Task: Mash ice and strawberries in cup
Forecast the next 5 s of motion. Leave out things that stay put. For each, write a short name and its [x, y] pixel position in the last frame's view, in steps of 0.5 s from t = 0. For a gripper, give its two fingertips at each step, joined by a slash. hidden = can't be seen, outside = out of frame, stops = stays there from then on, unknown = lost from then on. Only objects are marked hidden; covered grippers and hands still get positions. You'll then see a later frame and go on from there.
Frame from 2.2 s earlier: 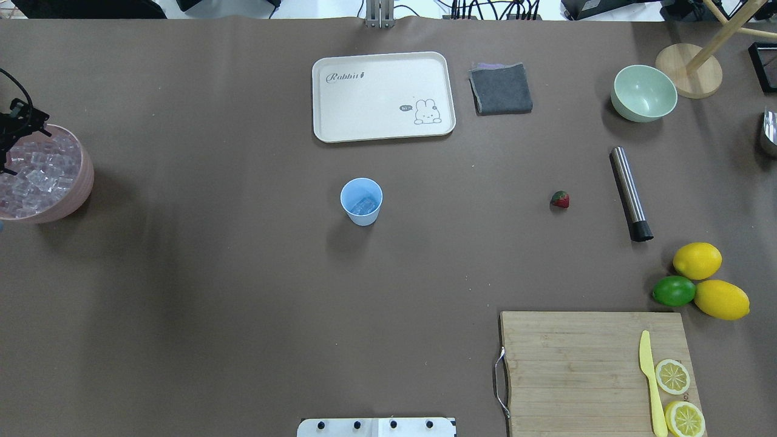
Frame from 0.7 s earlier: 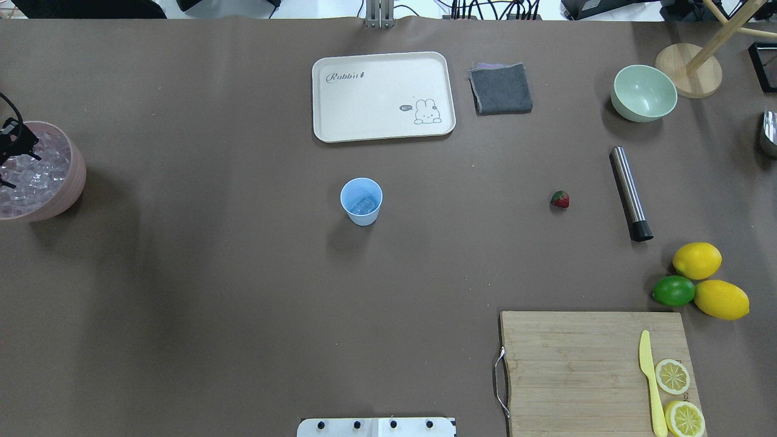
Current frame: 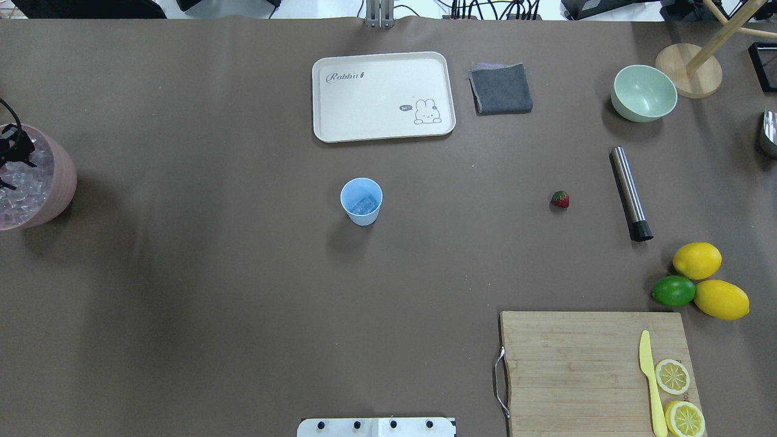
clear ice cube: [23, 178] [26, 174] [27, 166] [46, 124] [173, 86] [299, 117] [358, 153] [366, 168] [364, 181] [361, 194] [359, 204]
robot's left gripper: [14, 187]/[33, 167] [29, 185]/[39, 174] [24, 175]/[36, 164] [29, 117]/[42, 106] [183, 88]/[196, 79] [318, 133]/[332, 128] [350, 159]/[363, 156] [360, 171]/[373, 168] [354, 175]/[367, 172] [334, 181]/[372, 172] [293, 143]/[345, 137]

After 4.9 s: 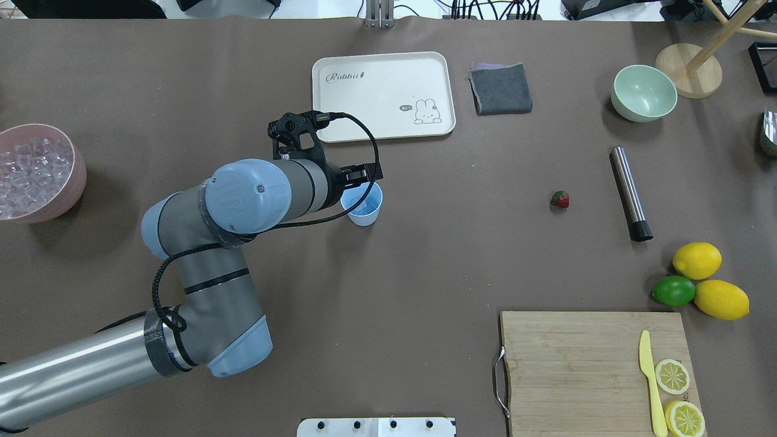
robot's left gripper: [311, 163]/[361, 156] [221, 93]/[274, 91] [101, 47]/[157, 49] [26, 39]/[82, 43] [24, 43]/[80, 47] [30, 45]/[85, 49] [30, 46]/[85, 50] [30, 46]/[85, 50] [29, 47]/[84, 51] [22, 45]/[77, 48] outside/[49, 41]
robot's right gripper: outside outside [690, 138]/[733, 130] [592, 161]/[635, 151] [565, 184]/[606, 174] [552, 201]/[590, 189] [542, 202]/[578, 191] [544, 201]/[572, 191] [550, 196]/[562, 192] [541, 167]/[554, 162] [474, 156]/[488, 149]

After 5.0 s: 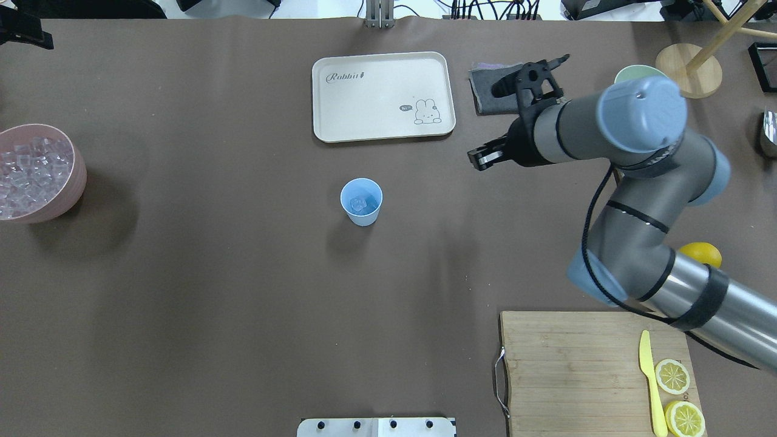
robot's left gripper: outside/[49, 41] outside/[32, 45] outside/[32, 52] outside/[32, 52] outside/[30, 53] outside/[30, 52] outside/[32, 46] outside/[40, 43] [2, 62]/[58, 58] [6, 78]/[58, 79] [6, 77]/[58, 80]
robot's right gripper: [474, 156]/[488, 149] [390, 163]/[404, 155] [349, 160]/[364, 152] [340, 182]/[354, 173] [341, 191]/[355, 182] [336, 193]/[364, 178] [353, 173]/[397, 158] [428, 120]/[476, 116] [552, 103]/[599, 110] [585, 104]/[631, 111] [599, 127]/[642, 131]

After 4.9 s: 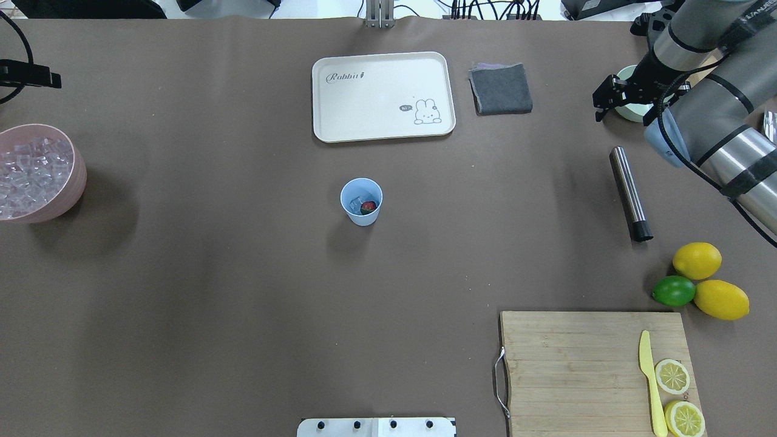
steel muddler with black tip: [631, 194] [631, 194] [631, 194] [631, 194] [631, 194] [631, 193] [631, 187] [622, 145] [584, 108] [525, 86] [461, 91]
robot's left gripper: [6, 78]/[58, 80] [7, 75]/[58, 78] [9, 74]/[60, 77] [13, 74]/[63, 77] [15, 73]/[66, 77] [14, 76]/[64, 79] [14, 76]/[64, 79] [10, 78]/[61, 81] outside/[18, 81] outside outside
robot's right gripper: [595, 120]/[639, 124] [604, 142]/[645, 143] [592, 155]/[632, 154] [596, 162]/[635, 160] [600, 164]/[639, 163] [611, 168]/[629, 168] [610, 162]/[621, 161] [603, 116]/[616, 115] [564, 69]/[577, 67] [503, 53]/[517, 49] [435, 36]/[449, 30]

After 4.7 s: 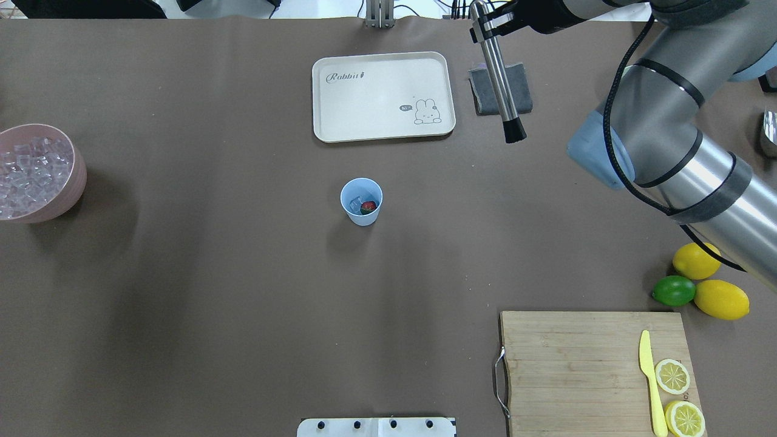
steel muddler with black tip: [498, 76] [431, 102] [381, 138] [362, 155] [366, 135] [367, 141] [362, 154] [357, 165] [355, 166] [352, 155] [358, 158]
robot's right gripper: [474, 35]/[488, 30] [402, 57]/[415, 50] [357, 105]/[371, 98] [349, 121]/[364, 115] [352, 99]/[368, 92] [352, 108]/[368, 101] [348, 126]/[363, 119] [338, 137]/[354, 130] [336, 138]/[351, 132] [335, 126]/[351, 119] [343, 131]/[358, 124]

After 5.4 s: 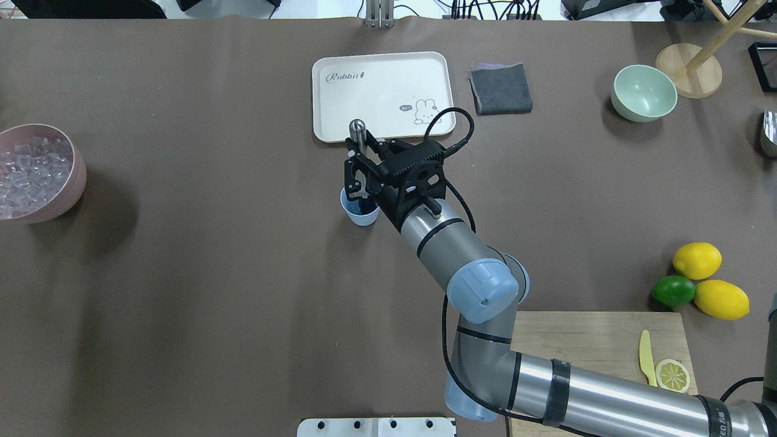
steel muddler with black tip: [362, 166] [353, 144] [359, 136] [357, 144] [355, 152] [356, 123] [389, 72] [493, 50] [592, 75] [640, 137] [631, 176]
robot's right gripper: [343, 138]/[358, 131] [337, 112]/[353, 106] [344, 108]/[360, 102] [347, 138]/[362, 131] [342, 133]/[357, 127] [335, 82]/[353, 76] [361, 26]/[380, 19] outside [583, 24]/[599, 22] [627, 100]/[641, 100] [612, 149]/[625, 148]

